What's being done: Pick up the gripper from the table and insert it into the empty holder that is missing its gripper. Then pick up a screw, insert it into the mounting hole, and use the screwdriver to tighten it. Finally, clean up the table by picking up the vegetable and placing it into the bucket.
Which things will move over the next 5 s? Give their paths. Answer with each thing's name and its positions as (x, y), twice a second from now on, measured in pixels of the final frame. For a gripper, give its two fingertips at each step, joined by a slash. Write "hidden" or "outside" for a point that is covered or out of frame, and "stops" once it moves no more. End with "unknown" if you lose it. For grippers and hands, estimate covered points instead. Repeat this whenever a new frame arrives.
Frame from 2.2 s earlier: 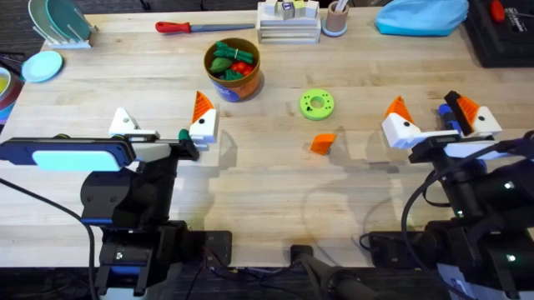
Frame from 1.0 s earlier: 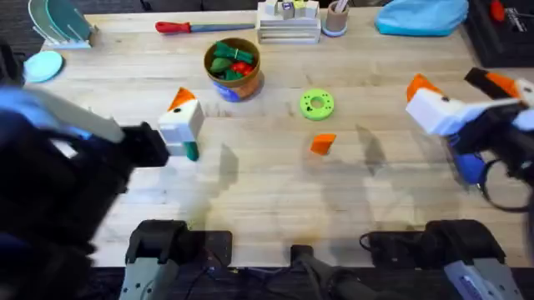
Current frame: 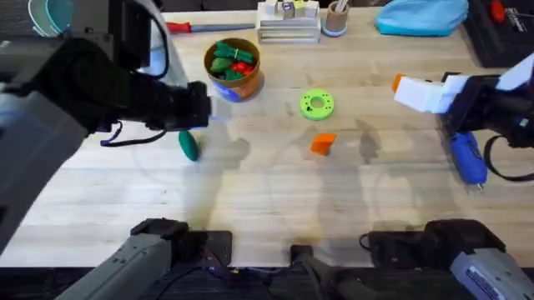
left gripper: (163, 82)/(208, 102) (250, 37)/(323, 60) (249, 38)/(321, 60) (215, 52)/(304, 109) (224, 109)/(294, 155) (230, 114)/(295, 159) stops
right gripper: (395, 78)/(442, 77) (395, 78)/(442, 77) (395, 78)/(442, 77) (395, 78)/(442, 77) (395, 78)/(442, 77) (395, 78)/(442, 77) (395, 78)/(442, 77) (395, 78)/(442, 77) (377, 94)/(420, 87) (347, 121)/(384, 105) (317, 148)/(348, 122)

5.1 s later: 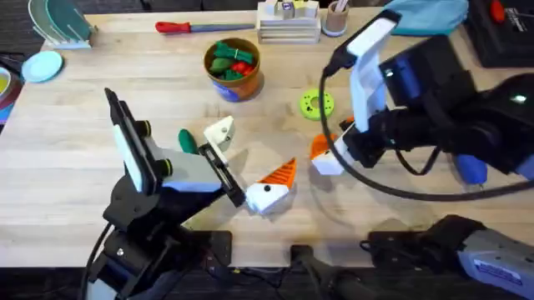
orange gripper finger piece: (323, 143) (323, 143) (320, 144) (314, 112) (306, 100) (299, 87) (284, 97) (269, 113) (253, 129) (242, 130) (234, 129)
right gripper: (311, 153)/(340, 126) (317, 152)/(330, 133) (315, 146)/(320, 138) (310, 111)/(316, 105) (307, 97)/(311, 99) (303, 83)/(305, 93) (292, 90)/(294, 102) (278, 102)/(282, 114) (265, 114)/(270, 127) (250, 115)/(257, 127) (237, 113)/(245, 126)

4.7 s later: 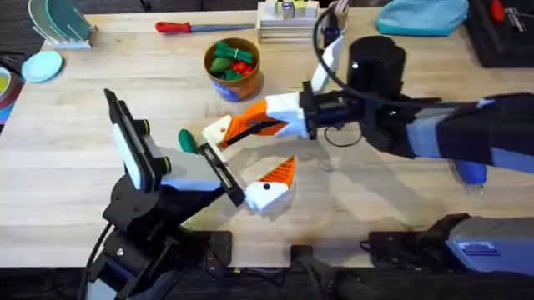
orange gripper finger piece: (238, 131) (231, 127) (231, 127) (231, 128) (232, 128) (240, 133) (248, 136) stops
left gripper: (230, 116)/(294, 155) (223, 114)/(289, 147) (223, 114)/(289, 147) (223, 114)/(290, 147) (224, 115)/(290, 148) (241, 120)/(297, 162) (272, 132)/(300, 170) stops
right gripper: (244, 115)/(251, 127) (233, 112)/(240, 126) (232, 112)/(239, 126) (230, 113)/(238, 127) (230, 113)/(239, 126) (234, 117)/(245, 135) (238, 106)/(254, 129) (268, 60)/(283, 80) (285, 74)/(316, 76) (296, 110)/(321, 90) (303, 113)/(316, 99)

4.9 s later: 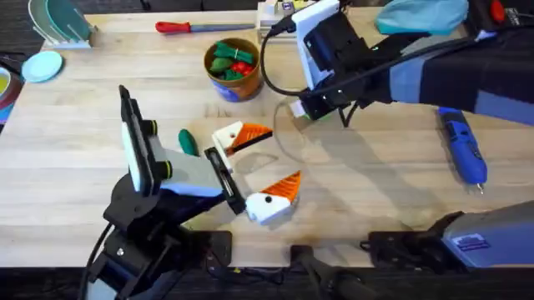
right gripper: (302, 113)/(317, 98) (305, 112)/(314, 104) (307, 110)/(312, 105) (308, 107)/(313, 102) (303, 105)/(308, 101) (281, 107)/(286, 103) (259, 110)/(264, 106) (240, 124)/(244, 120) (232, 135)/(236, 130) (252, 132)/(267, 117) (286, 126)/(318, 93)

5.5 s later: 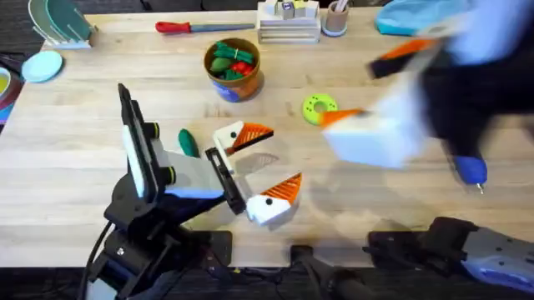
orange gripper finger piece: (249, 136) (249, 136) (258, 151) (263, 154) stops
small black screw: (234, 135) (234, 135) (242, 151) (244, 156) stops
left gripper: (274, 133)/(302, 172) (274, 133)/(302, 172) (283, 147)/(290, 155) (285, 148)/(287, 150) stops
right gripper: (320, 119)/(369, 70) (414, 172)/(445, 128) (373, 198)/(401, 159) (388, 178)/(428, 146) (426, 147)/(494, 130) (395, 143)/(434, 119) (433, 127)/(479, 112) (430, 132)/(476, 118) (428, 137)/(473, 122) (432, 132)/(464, 121) (436, 127)/(461, 119)

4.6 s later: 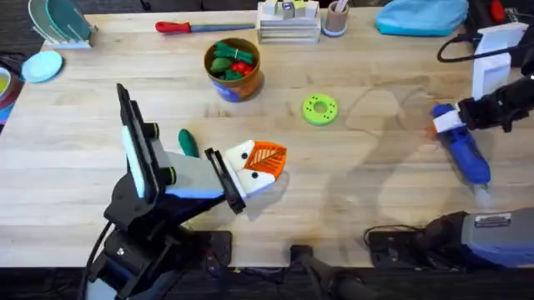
blue electric screwdriver: (461, 146) (459, 144) (446, 102) (433, 60) (365, 63) (282, 65) (270, 65) (258, 65) (249, 68) stops
right gripper: (433, 131)/(461, 121) (436, 127)/(461, 119) (441, 71)/(462, 73) (446, 15)/(463, 28) (383, 17)/(400, 17) (270, 37)/(297, 17) (255, 42)/(280, 20) (240, 46)/(262, 22) (228, 52)/(250, 27) (231, 51)/(253, 25) (232, 55)/(253, 28)

